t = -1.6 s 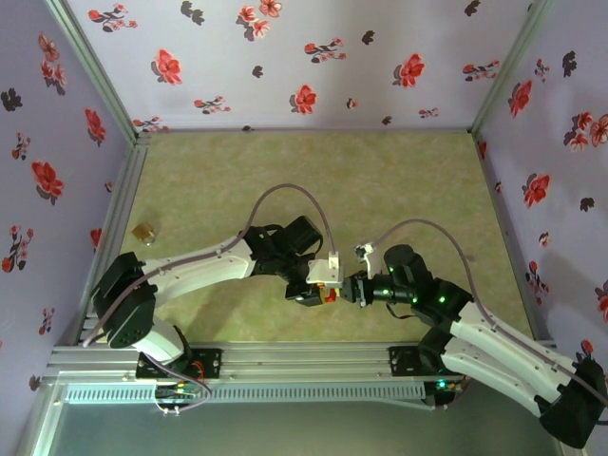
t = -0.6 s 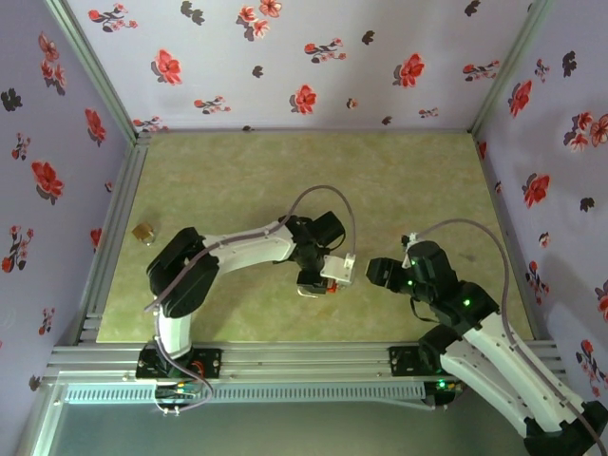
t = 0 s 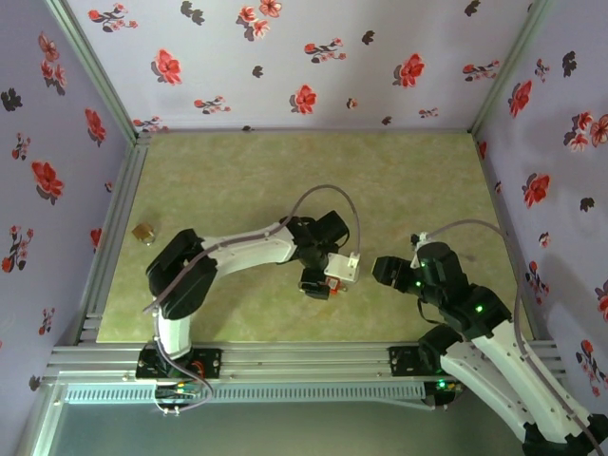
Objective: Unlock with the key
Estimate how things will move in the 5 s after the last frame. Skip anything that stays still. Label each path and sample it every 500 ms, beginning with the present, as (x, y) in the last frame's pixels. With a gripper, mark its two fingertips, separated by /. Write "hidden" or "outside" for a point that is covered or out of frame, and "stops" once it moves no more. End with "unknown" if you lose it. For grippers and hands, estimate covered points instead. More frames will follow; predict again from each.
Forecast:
red padlock: (326, 285) (325, 285) (324, 284) (329, 270) (334, 256) (338, 245) stops
robot's left gripper: (333, 265)/(327, 293) (291, 225)/(310, 259) (247, 226)/(277, 248) (244, 229)/(275, 249) (243, 230)/(274, 251) (243, 235)/(274, 255) stops
robot's right gripper: (377, 263)/(397, 268) (360, 273)/(383, 274) (328, 293)/(348, 279) (326, 284)/(339, 273) (338, 263)/(349, 261) (330, 240)/(352, 242) (438, 223)/(458, 238) (475, 250)/(486, 260) (474, 251)/(483, 259) (471, 253)/(480, 261) (470, 255)/(475, 259)

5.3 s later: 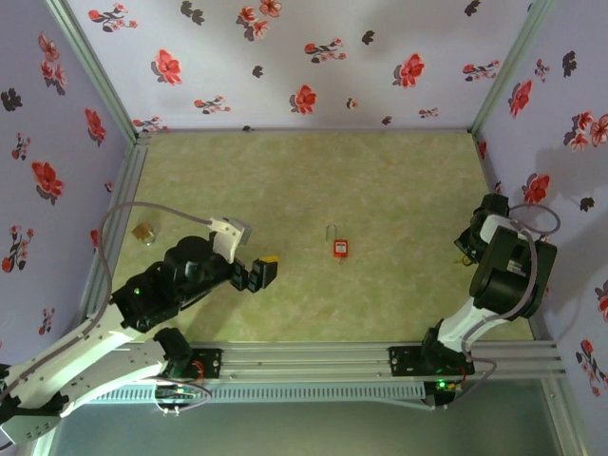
small key: (460, 260) (453, 263) (406, 240) (357, 222) (335, 223) (321, 225) (316, 229) (316, 230) (315, 230) (309, 229) (303, 227)
robot's left gripper: (248, 237)/(277, 258) (258, 235)/(286, 256) (288, 236)/(314, 247) (312, 235)/(329, 222) (322, 241)/(327, 219) (326, 236)/(326, 214) (322, 229)/(321, 214) (318, 227)/(318, 221) (317, 226)/(317, 225) (300, 210)/(300, 210) (303, 213)/(303, 213)
robot's right gripper: (471, 256)/(472, 256) (464, 258)/(464, 258) (420, 223)/(420, 223) (356, 220)/(356, 220) (332, 220)/(332, 220) (320, 223)/(320, 223) (317, 228)/(317, 228) (320, 230)/(320, 230) (322, 230)/(322, 230) (314, 231)/(319, 237) (302, 232)/(304, 236)

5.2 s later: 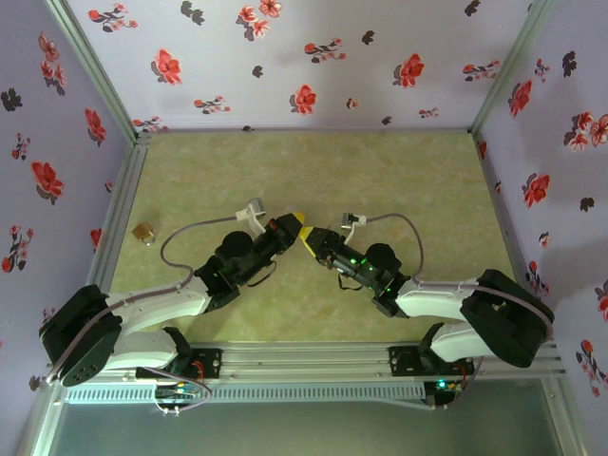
brass padlock: (144, 233) (144, 233) (144, 233) (144, 233) (144, 233) (144, 233) (144, 233) (146, 234) (192, 230) (249, 238) (278, 260)
small key: (301, 226) (301, 226) (305, 229) (315, 237) (323, 246) (332, 255) (330, 261) (333, 262) (347, 264) (353, 265) (345, 266)
robot's left gripper: (303, 215)/(303, 215) (302, 215)/(302, 215) (294, 218)/(300, 212) (225, 212)/(247, 196) (163, 220)/(194, 208) (137, 239)/(160, 222) (139, 242)/(157, 225) (141, 239)/(152, 231) (185, 229)/(199, 225) (251, 216)/(262, 223) (280, 244)/(283, 260)
robot's right gripper: (301, 231)/(302, 234) (302, 231)/(302, 231) (305, 232)/(305, 232) (323, 246)/(323, 246) (328, 255)/(328, 255) (337, 261)/(337, 261) (336, 267)/(336, 267) (336, 267)/(336, 267) (354, 266)/(354, 266) (359, 272)/(359, 272) (350, 271)/(350, 271)

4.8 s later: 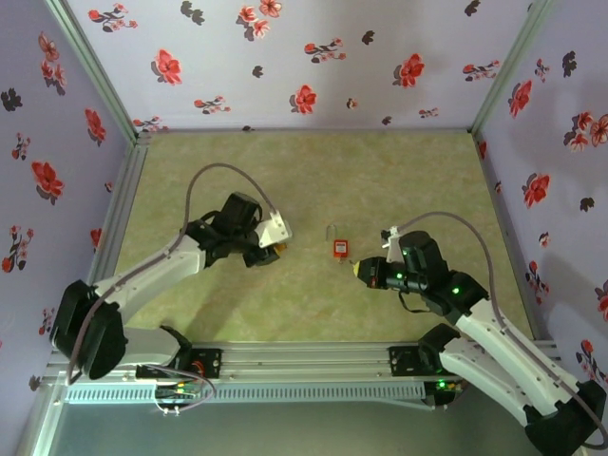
brass padlock: (275, 250) (282, 275) (288, 281) (290, 286) (290, 292) (288, 296) (288, 293) (288, 291) (287, 291) (287, 287) (288, 283)
small key: (352, 264) (333, 269) (323, 272) (327, 275) (333, 278) (339, 280) (342, 282) stops
robot's left gripper: (271, 237)/(277, 251) (286, 256)/(287, 272) (296, 262)/(295, 279) (288, 276)/(287, 292) (288, 284)/(286, 298) (288, 276)/(287, 303) (295, 268)/(293, 294) (294, 274)/(291, 298) (294, 278)/(292, 298) (293, 276)/(291, 298) (290, 266)/(291, 288)
robot's right gripper: (357, 268)/(357, 268) (338, 273)/(338, 273) (328, 276)/(328, 276) (334, 279)/(334, 279) (338, 282)/(338, 282) (344, 285)/(344, 285) (346, 287)/(346, 287) stops

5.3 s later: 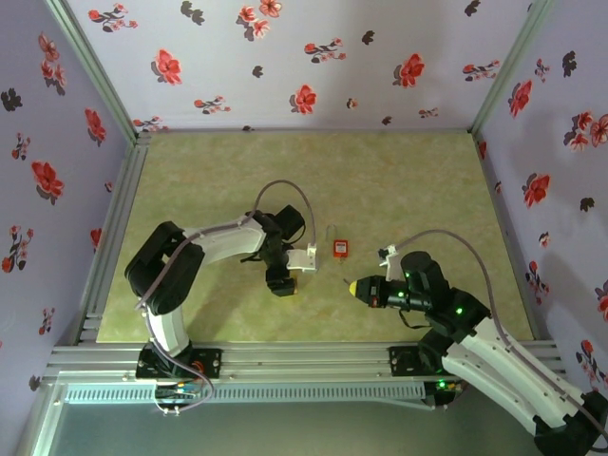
small key: (347, 282) (348, 282) (350, 283) (351, 283) (351, 282) (352, 283) (353, 283) (355, 283) (359, 282) (365, 282) (368, 276)
robot's left gripper: (289, 271)/(290, 291) (290, 274)/(290, 290) (290, 273)/(291, 291) (289, 271)/(290, 288) (289, 273)/(290, 286) (289, 275)/(290, 286) (288, 276)/(291, 288) (293, 275)/(297, 287) (296, 274)/(301, 284) (300, 279)/(305, 286) (305, 289)/(305, 290)
robot's right gripper: (352, 287)/(352, 287) (352, 288)/(352, 288) (354, 288)/(354, 288) (355, 288)/(355, 288) (355, 288)/(355, 288) (356, 288)/(356, 288) (357, 288)/(357, 288) (359, 287)/(359, 287) (361, 286)/(361, 286) (366, 283)/(366, 283) (373, 280)/(373, 280)

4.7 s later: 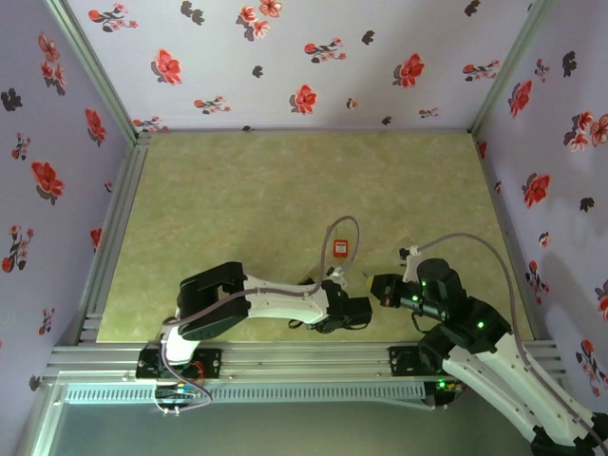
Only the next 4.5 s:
brass padlock: hidden hidden (303, 299) (303, 299) (303, 299) (303, 299) (303, 299) hidden (325, 297) (330, 298)
small key: (366, 276) (370, 276) (371, 276) (370, 276) (370, 276) (369, 275) (369, 275) (365, 279) (356, 286) (348, 289)
robot's left gripper: (304, 287)/(304, 287) (307, 292)/(314, 299) (298, 282)/(321, 297) (293, 283)/(313, 302) (296, 289)/(313, 309) (305, 289)/(319, 307) (306, 291)/(316, 303) (308, 287)/(315, 301) (331, 281)/(330, 298) (332, 284)/(329, 301)
robot's right gripper: (369, 281)/(369, 281) (374, 280)/(374, 280) (374, 280)/(374, 280) (374, 280)/(374, 280) (374, 280)/(374, 280) (373, 280)/(373, 280) (373, 280)/(373, 280) (367, 284)/(367, 284) (361, 291)/(361, 291) (352, 291)/(352, 291)

